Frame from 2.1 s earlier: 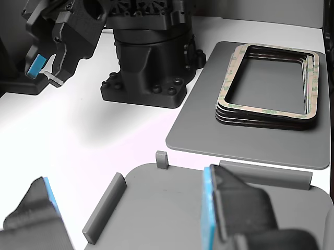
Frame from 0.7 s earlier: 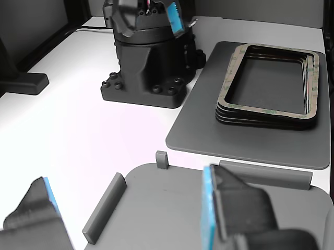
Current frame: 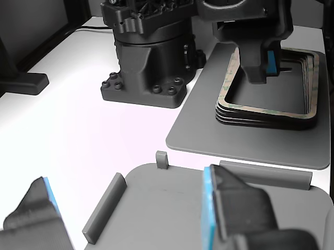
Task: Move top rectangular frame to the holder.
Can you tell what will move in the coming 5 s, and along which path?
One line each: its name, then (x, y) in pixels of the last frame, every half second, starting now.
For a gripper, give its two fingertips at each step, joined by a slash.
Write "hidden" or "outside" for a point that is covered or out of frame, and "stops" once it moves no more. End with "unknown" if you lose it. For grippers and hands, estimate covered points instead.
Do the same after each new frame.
rectangular frame with tan tape: (272, 79) (272, 79) (272, 79) (272, 79) (272, 79) (272, 79) (272, 79) (272, 79) (274, 77) (275, 74) (281, 69)
left gripper: (257, 82)/(272, 75) (268, 95)/(279, 86) (279, 108)/(286, 97) (287, 119)/(290, 106) (283, 120)/(286, 107) (282, 120)/(284, 109) (281, 120)/(283, 111) (281, 120)/(282, 113) (282, 115)/(283, 109) (282, 110)/(284, 104) (280, 102)/(282, 97)

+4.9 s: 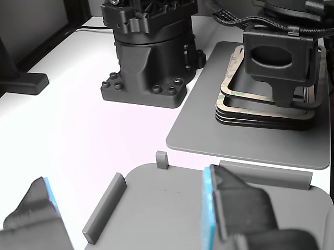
rectangular frame with tan tape: (277, 72) (300, 60) (290, 90) (259, 149) (233, 198) (224, 211) (220, 217) (219, 217) stops
left gripper: (283, 106)/(284, 101) (268, 85)/(275, 81) (222, 106)/(233, 104) (157, 153)/(169, 155) (102, 195)/(116, 199) (92, 211)/(106, 215) (88, 217)/(103, 222) (90, 217)/(104, 221) (91, 217)/(105, 222) stops

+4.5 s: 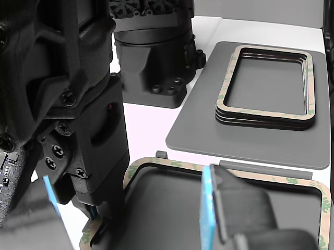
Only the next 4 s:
rectangular frame with tan tape: (220, 219) (219, 219) (218, 220) (218, 221) (218, 225) stops
left gripper: (92, 219)/(106, 223) (92, 219)/(106, 223) (92, 219)/(106, 223) (88, 217)/(107, 223) (80, 212)/(110, 222) (61, 193)/(98, 212) (40, 160)/(78, 183) (29, 118)/(61, 133) (20, 84)/(47, 93)

